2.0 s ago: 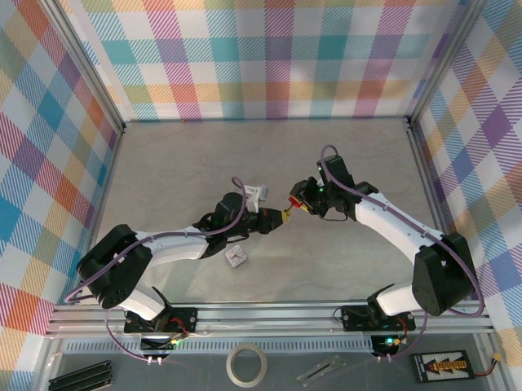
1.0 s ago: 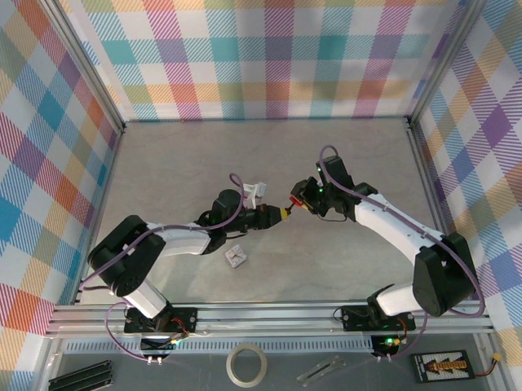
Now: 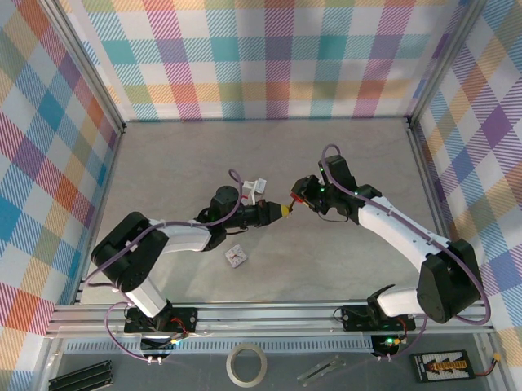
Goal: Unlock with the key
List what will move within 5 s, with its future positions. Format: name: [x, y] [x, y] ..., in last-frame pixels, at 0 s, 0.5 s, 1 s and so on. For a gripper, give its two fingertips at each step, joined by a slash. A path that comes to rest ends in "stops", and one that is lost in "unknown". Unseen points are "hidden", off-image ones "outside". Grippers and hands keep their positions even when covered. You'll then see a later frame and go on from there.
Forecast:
red padlock: [300, 194] [299, 192] [298, 190] [299, 190] [301, 190] [301, 190] [299, 193] [298, 196] [297, 201] [298, 204] [296, 207]
small metal key with ring: [290, 206] [289, 203] [288, 200] [289, 200] [290, 201] [292, 203] [290, 204] [287, 207] [286, 210] [287, 212] [284, 221]
robot's right gripper: [293, 192]/[300, 198] [292, 191]/[298, 198] [291, 187]/[297, 194] [293, 185]/[299, 192] [294, 187]/[300, 194] [294, 187]/[300, 194] [292, 191]/[299, 197] [290, 193]/[297, 200] [291, 199]/[296, 206] [291, 200]/[297, 208] [290, 203]/[295, 211]

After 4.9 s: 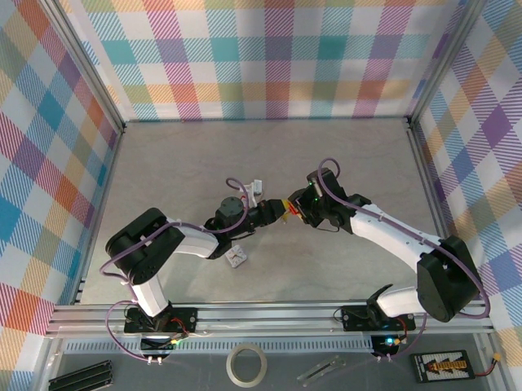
red padlock: [297, 205] [290, 213] [301, 230] [308, 238] stops
small metal key with ring: [285, 215] [278, 247] [278, 247] [278, 247] [278, 247] [278, 247] [278, 247] [278, 247] [280, 248] [283, 237] [287, 218]
robot's left gripper: [287, 204]/[289, 203] [272, 201]/[276, 198] [249, 194]/[261, 193] [229, 204]/[248, 201] [219, 206]/[238, 204] [215, 210]/[234, 208] stops
robot's right gripper: [290, 203]/[295, 211] [285, 210]/[291, 218] [296, 230]/[306, 234] [292, 234]/[315, 237] [267, 246]/[282, 242] [267, 252]/[278, 241] [267, 257]/[276, 245] [268, 255]/[276, 247] [272, 251]/[278, 244] [277, 247]/[280, 244] [286, 238]/[286, 238]

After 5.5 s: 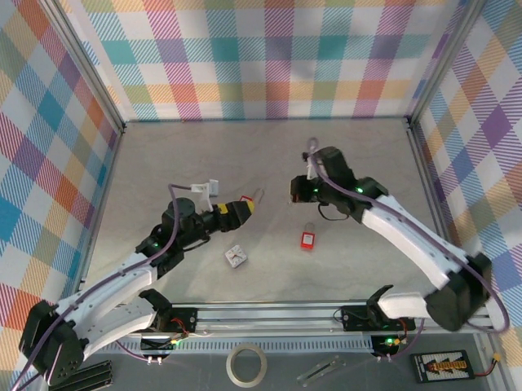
small metal key with ring: [290, 200] [281, 184] [280, 182] [283, 179] [286, 179] [288, 180] [288, 178] [285, 181] [274, 205] [268, 210] [266, 211]
robot's left gripper: [239, 206]/[253, 205] [273, 188]/[277, 185] [277, 179]/[277, 176] [282, 178]/[281, 175] [288, 178]/[287, 175] [290, 179]/[289, 177] [290, 178]/[290, 178] [285, 182]/[285, 182] [272, 208]/[272, 208] [267, 211]/[267, 211] [265, 212]/[265, 212]
robot's right gripper: [292, 188]/[292, 188] [284, 170]/[284, 170] [285, 169]/[285, 169] [289, 165]/[289, 165] [290, 167]/[290, 167] [292, 168]/[292, 168] [294, 169]/[294, 169] [313, 174]/[329, 187] [305, 230]/[329, 238] [298, 239]/[320, 244] [300, 240]/[315, 242]

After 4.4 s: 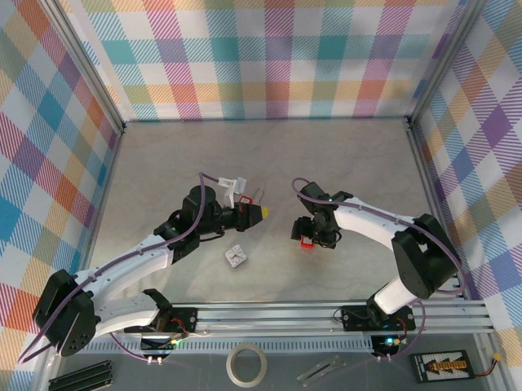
red padlock: [308, 237] [308, 237] [308, 237] [300, 202] [290, 176] [283, 174] [280, 176] stops
small metal key with ring: [268, 209] [266, 211] [265, 210] [264, 208] [267, 204] [268, 198] stops
robot's right gripper: [298, 238]/[321, 244] [298, 239]/[315, 241] [302, 240]/[313, 241] [299, 212]/[309, 215] [284, 171]/[293, 176] [277, 173]/[284, 179] [273, 175]/[281, 181] [271, 179]/[279, 184] stops

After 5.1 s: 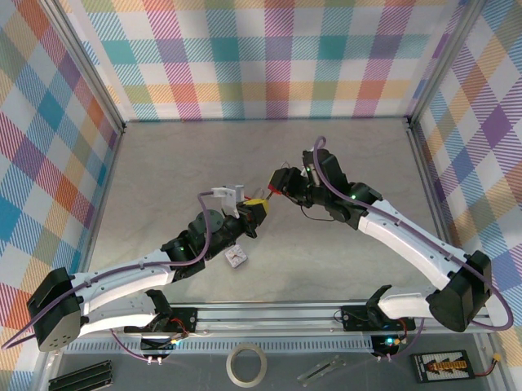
red padlock: [279, 181] [277, 182] [276, 180] [278, 178] [278, 175] [280, 174] [281, 173] stops
small metal key with ring: [268, 198] [268, 198] [268, 196] [268, 193] [268, 191] [268, 189] [269, 187] [271, 186] [271, 184] stops
robot's left gripper: [266, 202]/[266, 202] [266, 202]/[266, 202] [264, 199]/[264, 199] [266, 193]/[266, 193] [267, 195]/[268, 195] [266, 190]/[266, 190] [266, 188]/[266, 188] [270, 188]/[271, 188] [271, 184]/[272, 184] [270, 175]/[270, 175] [268, 177]/[269, 177]
robot's right gripper: [272, 181]/[279, 186] [269, 181]/[277, 187] [268, 179]/[276, 185] [271, 176]/[278, 182] [272, 176]/[277, 182] [273, 175]/[279, 182] [275, 173]/[280, 180] [278, 171]/[281, 179] [277, 168]/[282, 175] [277, 171]/[283, 177] [276, 173]/[281, 180]

